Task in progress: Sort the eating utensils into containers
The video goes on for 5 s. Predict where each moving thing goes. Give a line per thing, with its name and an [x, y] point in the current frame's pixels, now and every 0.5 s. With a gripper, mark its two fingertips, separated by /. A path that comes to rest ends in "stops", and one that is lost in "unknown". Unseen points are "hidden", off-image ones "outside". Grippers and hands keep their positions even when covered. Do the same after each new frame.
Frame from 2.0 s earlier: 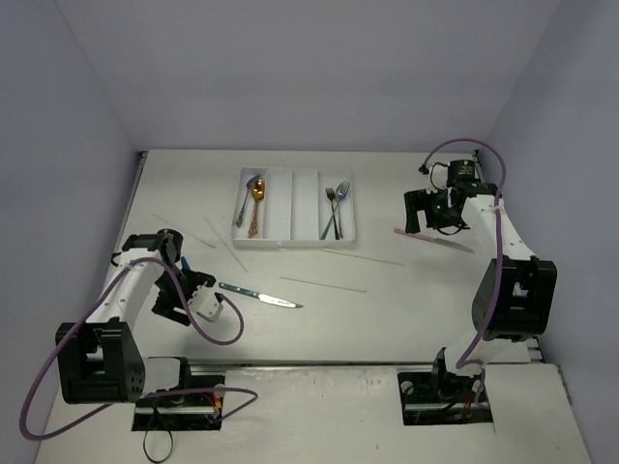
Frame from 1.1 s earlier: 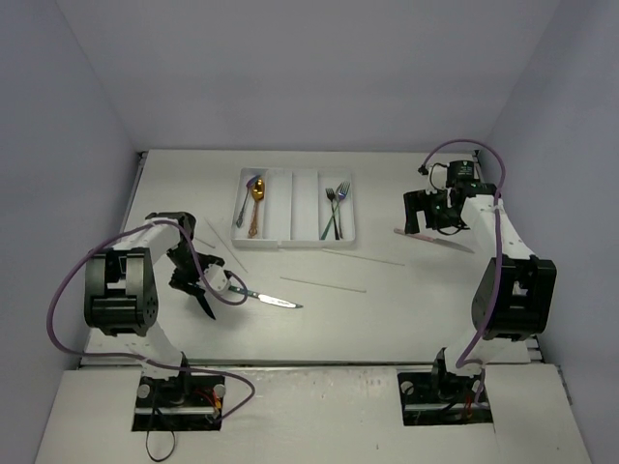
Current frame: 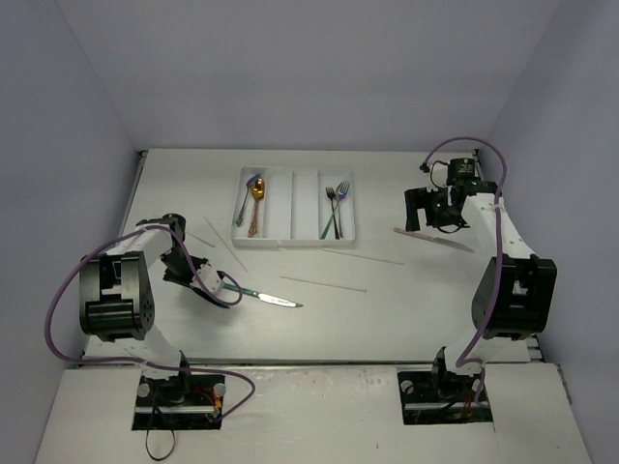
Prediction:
blue knife: [194, 288] [197, 288] [211, 299] [230, 275] [260, 252] [289, 226] [285, 203] [279, 195] [280, 201] [280, 209] [280, 211]
robot's left gripper: [189, 281]/[185, 286] [189, 282]/[187, 286] [200, 289]/[198, 293] [219, 279]/[216, 283] [265, 241]/[263, 246] [278, 229]/[279, 233] [277, 211]/[281, 213] [275, 206]/[279, 206] [275, 211]/[280, 210] [276, 218]/[283, 217] [265, 178]/[288, 179]
robot's right gripper: [407, 229]/[437, 224] [407, 229]/[437, 224] [406, 230]/[434, 226] [405, 231]/[433, 227] [404, 232]/[431, 228] [403, 232]/[431, 228] [404, 232]/[432, 228] [406, 232]/[434, 228] [408, 232]/[435, 229] [409, 232]/[437, 228] [424, 207]/[457, 200]

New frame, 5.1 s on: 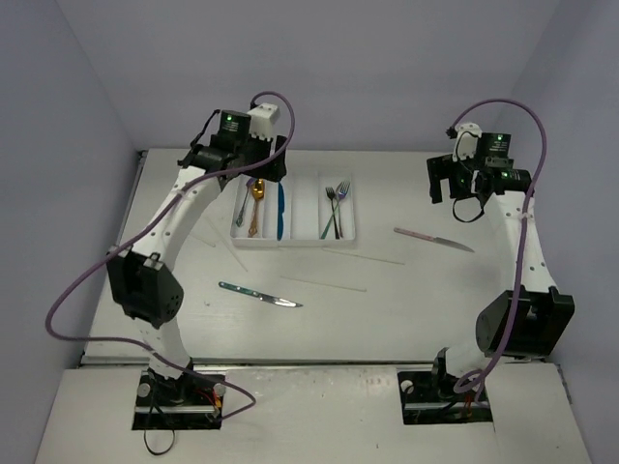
green-handled knife: [260, 295] [260, 295] [260, 295] [260, 295] [263, 296] [281, 262] [292, 219] [282, 206] [281, 208] [274, 208] [272, 208]
robot's left gripper: [261, 166]/[284, 173] [251, 213]/[268, 229] [242, 273]/[243, 293] [243, 278]/[240, 295] [251, 288]/[250, 291] [275, 259]/[275, 263] [290, 221]/[293, 223] [281, 202]/[285, 202] [277, 210]/[280, 210] [272, 208]/[288, 208] [288, 174]/[305, 178]
robot's right gripper: [431, 194]/[468, 185] [430, 215]/[462, 201] [429, 221]/[460, 206] [428, 224]/[460, 209] [428, 226]/[459, 212] [427, 226]/[459, 213] [426, 223]/[458, 213] [430, 227]/[459, 215] [430, 232]/[456, 218] [431, 238]/[452, 223] [428, 246]/[444, 231]

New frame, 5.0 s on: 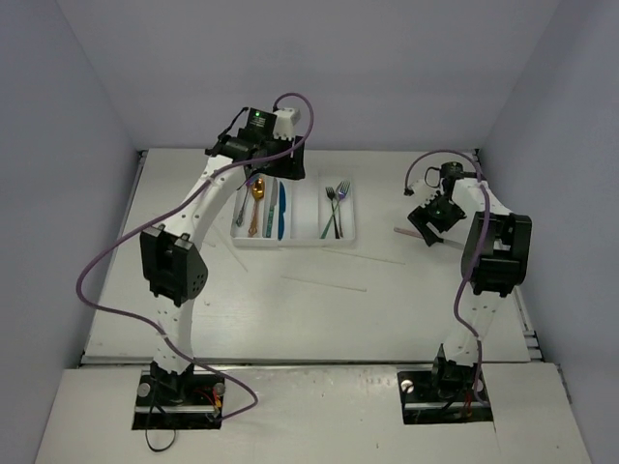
pink-handled knife: [433, 240] [433, 241] [430, 244] [422, 246] hidden [373, 231] [352, 235] [343, 238] [340, 240] [339, 238] [321, 227]
robot's left gripper: [286, 174]/[303, 177] [281, 195]/[298, 200] [266, 194]/[284, 199] [247, 204]/[272, 205] [259, 219]/[280, 217] [276, 243]/[291, 242] [299, 250]/[311, 253] [311, 259]/[324, 264] [319, 267]/[328, 272] [324, 271]/[326, 271] [305, 256]/[307, 257]
robot's right gripper: [429, 245]/[445, 230] [420, 244]/[432, 230] [415, 239]/[416, 237] [401, 235]/[401, 232] [375, 229]/[373, 226] [364, 249]/[360, 247] [343, 250]/[339, 248] [334, 255]/[331, 253] [332, 258]/[328, 255] [332, 257]/[326, 253] [343, 250]/[328, 238]

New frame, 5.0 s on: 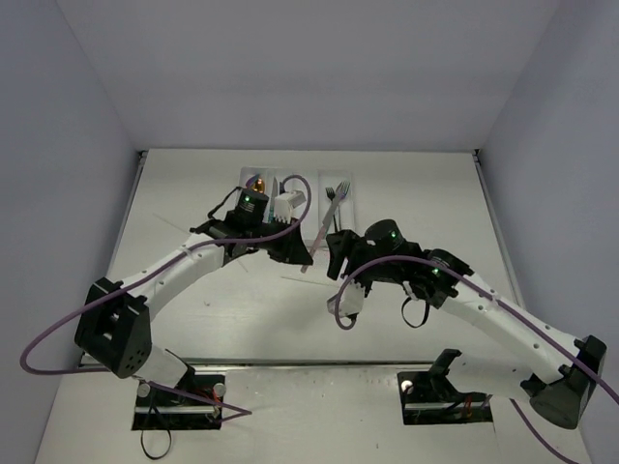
pink-handled knife: [323, 228] [293, 208] [281, 202] [282, 206] [286, 209] stops
white chopstick: [363, 257] [363, 257] [363, 257] [363, 257] [363, 257] [363, 257] [363, 257] [363, 259] [361, 263] [352, 263] [333, 252]
white chopstick: [323, 284] [323, 284] [323, 284] [323, 284] [323, 284] [323, 284] [323, 284] [323, 284] [323, 290] [323, 302] [323, 302]
robot's left gripper: [309, 260]/[311, 260] [282, 225]/[285, 225] [275, 231]/[278, 231] [281, 227]/[285, 226] [272, 193]/[294, 192] [248, 179]/[276, 187] [247, 196]/[274, 204] [243, 195]/[270, 202] [240, 195]/[268, 200] [262, 213]/[282, 216] [311, 260]/[322, 264]
robot's right gripper: [342, 250]/[326, 239] [357, 257]/[351, 239] [374, 258]/[374, 241] [376, 241]/[380, 224] [386, 244]/[389, 231] [375, 264]/[376, 255] [369, 262]/[370, 253] [368, 262]/[368, 256] [369, 278]/[369, 276] [362, 233]/[361, 231] [340, 241]/[338, 239]

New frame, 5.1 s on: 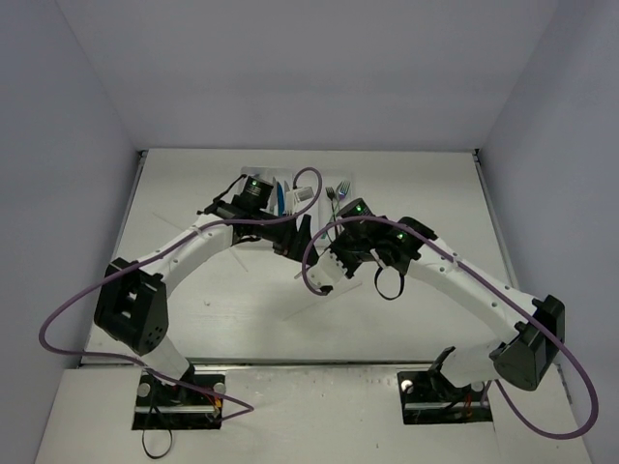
white chopstick: [331, 250] [327, 248] [295, 218] [296, 207] [301, 203] [313, 206] stops
white chopstick: [323, 302] [323, 302] [323, 302] [323, 302] [323, 302] [323, 302] [323, 302] [323, 302] [322, 304] [314, 295] [301, 218]
robot's left gripper: [312, 262]/[323, 266] [319, 270]/[320, 270] [297, 233]/[300, 233] [301, 218]/[303, 218] [301, 219]/[303, 219] [301, 216]/[311, 213] [261, 172]/[288, 165] [184, 184]/[216, 179] [179, 194]/[211, 189] [174, 196]/[205, 188] [152, 190]/[184, 175]
robot's right gripper: [339, 241]/[338, 239] [345, 252]/[325, 229] [358, 281]/[352, 240] [360, 274]/[377, 240] [354, 258]/[374, 229] [356, 250]/[377, 221] [360, 261]/[363, 236] [348, 300]/[339, 284] [343, 296]/[341, 293] [326, 300]/[325, 298] [316, 234]/[317, 232]

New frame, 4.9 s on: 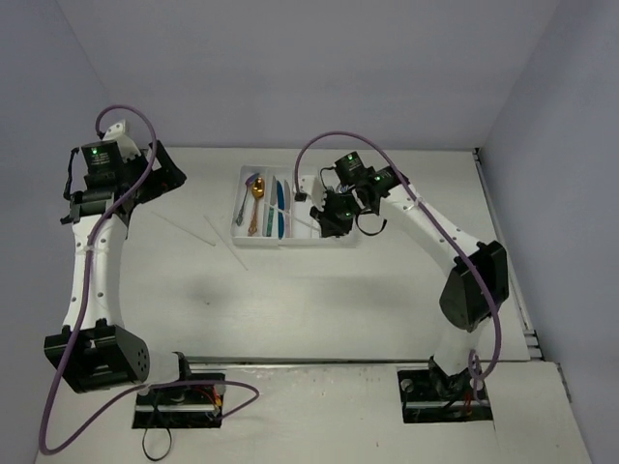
white chopstick: [303, 221] [296, 207] [310, 200] [310, 205] stops
white chopstick: [185, 230] [185, 230] [185, 230] [185, 230] [185, 230] [185, 230] [185, 230] [185, 230] [183, 230] [213, 213] [259, 188]
robot's left gripper: [154, 191]/[186, 177] [155, 199]/[186, 183] [157, 205]/[187, 188] [157, 213]/[188, 197] [150, 215]/[182, 200] [149, 217]/[176, 201] [175, 237]/[197, 220] [179, 241]/[194, 229] [182, 241]/[187, 238] [185, 247]/[187, 246] [246, 179]/[248, 179]
robot's right gripper: [321, 237]/[321, 235] [302, 222]/[304, 221] [308, 213]/[311, 213] [306, 216]/[309, 216] [300, 222]/[304, 223] [293, 190]/[311, 191] [336, 165]/[368, 163] [356, 177]/[388, 177] [359, 177]/[390, 176] [358, 179]/[387, 177] [364, 187]/[398, 181]

